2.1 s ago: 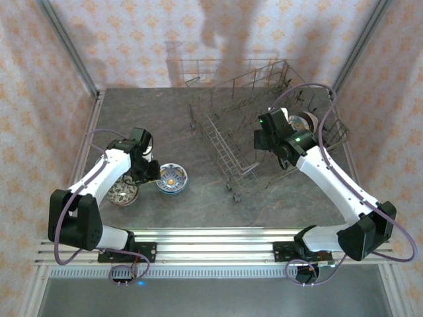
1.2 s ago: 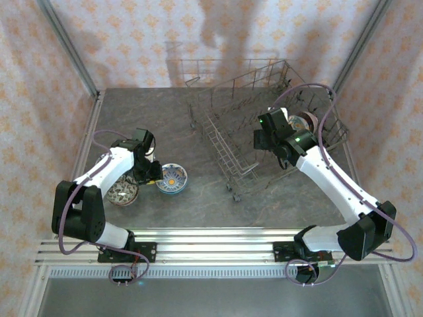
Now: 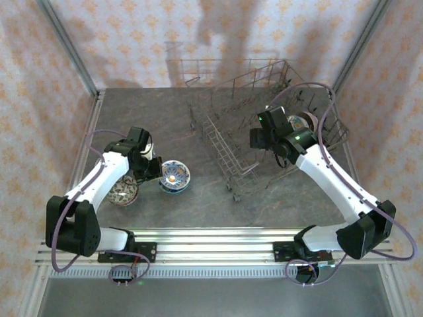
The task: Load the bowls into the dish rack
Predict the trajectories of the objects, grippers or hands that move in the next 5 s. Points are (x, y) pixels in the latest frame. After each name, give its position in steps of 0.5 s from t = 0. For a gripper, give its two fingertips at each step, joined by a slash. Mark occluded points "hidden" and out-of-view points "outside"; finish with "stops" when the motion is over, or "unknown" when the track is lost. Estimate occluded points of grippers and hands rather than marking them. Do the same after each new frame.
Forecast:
blue and yellow patterned bowl: (174, 175) (176, 171) (178, 167) (179, 160) (180, 154) (180, 150) (181, 150) (184, 147) (215, 118) (275, 97) hidden
robot's left gripper: (160, 176)/(160, 176) (162, 174)/(162, 174) (163, 169)/(163, 169) (164, 154)/(165, 154) (166, 153)/(166, 153) (165, 153)/(166, 153) (166, 154)/(166, 154) (158, 149)/(174, 144) (145, 153)/(163, 145) (151, 175)/(169, 166) (152, 181)/(170, 172)
robot's right gripper: (257, 137)/(280, 136) (243, 134)/(265, 133) (203, 138)/(222, 133) (190, 150)/(207, 145) (186, 149)/(200, 146) (190, 148)/(197, 147) (197, 147)/(197, 147) (200, 144)/(200, 144) (230, 113)/(230, 113) (297, 103)/(297, 103) (309, 109)/(309, 109)

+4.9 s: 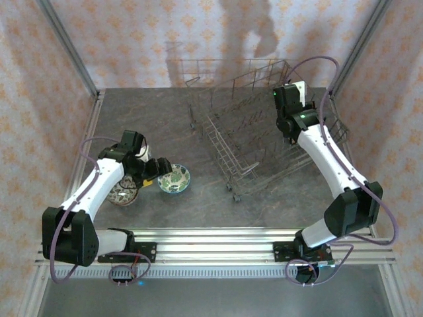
blue and yellow patterned bowl: hidden hidden (293, 118) (293, 118) (292, 120) (294, 122) (298, 122) (300, 123) (295, 127) (292, 129) (291, 130)
robot's right gripper: (307, 110)/(307, 110) (309, 110)/(309, 110) (305, 113)/(305, 113) (299, 115)/(299, 115) (302, 115)/(302, 115) (301, 114)/(301, 114) (304, 112)/(304, 112) (303, 114)/(303, 114) (295, 119)/(295, 119) (291, 125)/(294, 123) (289, 128)/(298, 120)

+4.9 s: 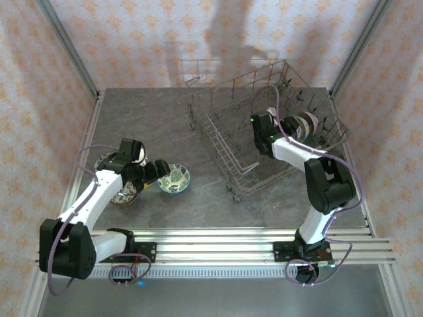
green leaf patterned bowl: (174, 179) (174, 179) (174, 179) (176, 176) (180, 169) (190, 148) (197, 136) (199, 138) (202, 139) (216, 127) (258, 105)
robot's left gripper: (151, 183)/(168, 172) (150, 184)/(166, 174) (155, 188)/(168, 182) (162, 187)/(165, 185) (166, 171)/(167, 171) (175, 142)/(176, 142) (186, 136)/(186, 136) (186, 138)/(186, 138) (185, 140)/(189, 139) (175, 130)/(194, 129) (154, 139)/(173, 135)
robot's right gripper: (290, 129)/(296, 123) (294, 124)/(313, 115) (282, 132)/(305, 127) (276, 138)/(299, 133) (245, 130)/(266, 125) (217, 129)/(233, 126) (214, 131)/(223, 130) (214, 134)/(218, 134) (217, 137)/(217, 137) (224, 128)/(224, 128) (285, 108)/(285, 108)

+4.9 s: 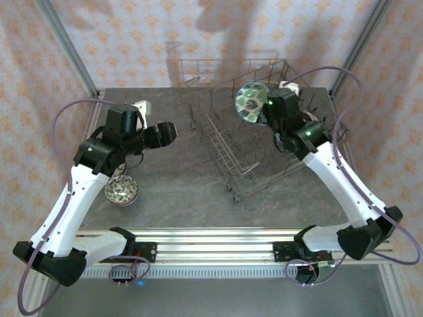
green leaf patterned bowl: (253, 102) (276, 114) (292, 122) (289, 123) (284, 127) (280, 131) (282, 134) stops
robot's left gripper: (154, 134)/(173, 130) (156, 146)/(175, 142) (158, 150)/(176, 145) (160, 151)/(178, 147) (162, 152)/(180, 148) (163, 154)/(180, 149) (155, 155)/(173, 149) (132, 168)/(150, 158) (104, 188)/(123, 171) (100, 201)/(116, 183) (102, 207)/(117, 193)
robot's right gripper: (270, 107)/(270, 107) (302, 118)/(302, 118) (300, 121)/(300, 121) (295, 120)/(295, 120) (286, 120)/(286, 120) (283, 125)/(283, 125) (281, 130)/(283, 129) (278, 132)/(294, 124) (274, 139)/(295, 130) (261, 139)/(284, 132) (251, 139)/(274, 131)

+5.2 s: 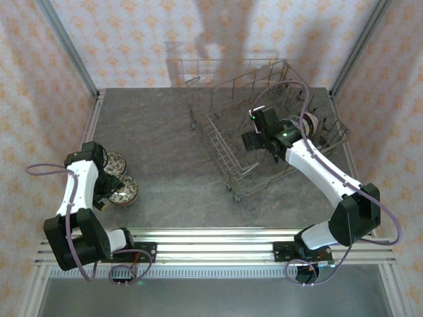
black and white floral bowl: (122, 190) (122, 190) (122, 190) (123, 188) (126, 187) (127, 186) (127, 186) (130, 185) (132, 174) (148, 156) (180, 137)
brown lattice patterned bowl: (123, 192) (123, 192) (123, 192) (125, 191) (127, 190) (128, 188) stops
robot's left gripper: (104, 206)/(117, 194) (111, 202)/(117, 196) (109, 208)/(121, 195) (112, 206)/(121, 196) (117, 201)/(119, 198) (118, 199)/(120, 197) (118, 200)/(121, 197) (121, 197)/(121, 197) (120, 190)/(121, 189) (134, 164)/(134, 164) (167, 145)/(167, 145)
robot's right gripper: (250, 139)/(273, 130) (249, 138)/(271, 129) (248, 137)/(270, 129) (249, 136)/(271, 128) (249, 136)/(271, 128) (249, 136)/(270, 128) (248, 135)/(271, 127) (249, 133)/(272, 126) (249, 125)/(273, 119) (235, 119)/(257, 116) (209, 128)/(224, 125)

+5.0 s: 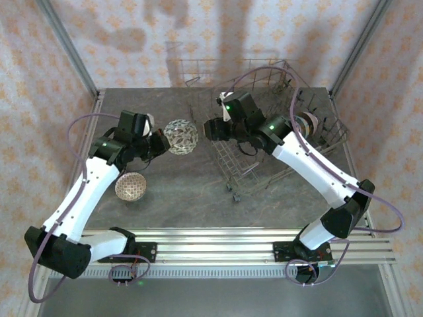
black and white floral bowl: (180, 137) (197, 135) (199, 134) (210, 125) (221, 116) (233, 107) (249, 115) (266, 122) (276, 128) (274, 129) (272, 131)
robot's left gripper: (168, 145)/(168, 145) (184, 141)/(184, 141) (185, 140)/(185, 140) (187, 141)/(187, 140) (185, 138)/(193, 135) (158, 129)/(172, 122) (144, 143)/(158, 134) (143, 152)/(157, 142) (137, 153)/(151, 143) (134, 154)/(148, 145) (133, 155)/(148, 146)
robot's right gripper: (209, 128)/(224, 125) (210, 127)/(222, 125) (214, 130)/(219, 129) (216, 130)/(217, 130) (222, 128)/(222, 128) (251, 106)/(251, 106) (291, 112)/(291, 112) (289, 121)/(289, 121) (286, 126)/(286, 126) (280, 128)/(280, 128) (277, 128)/(277, 128)

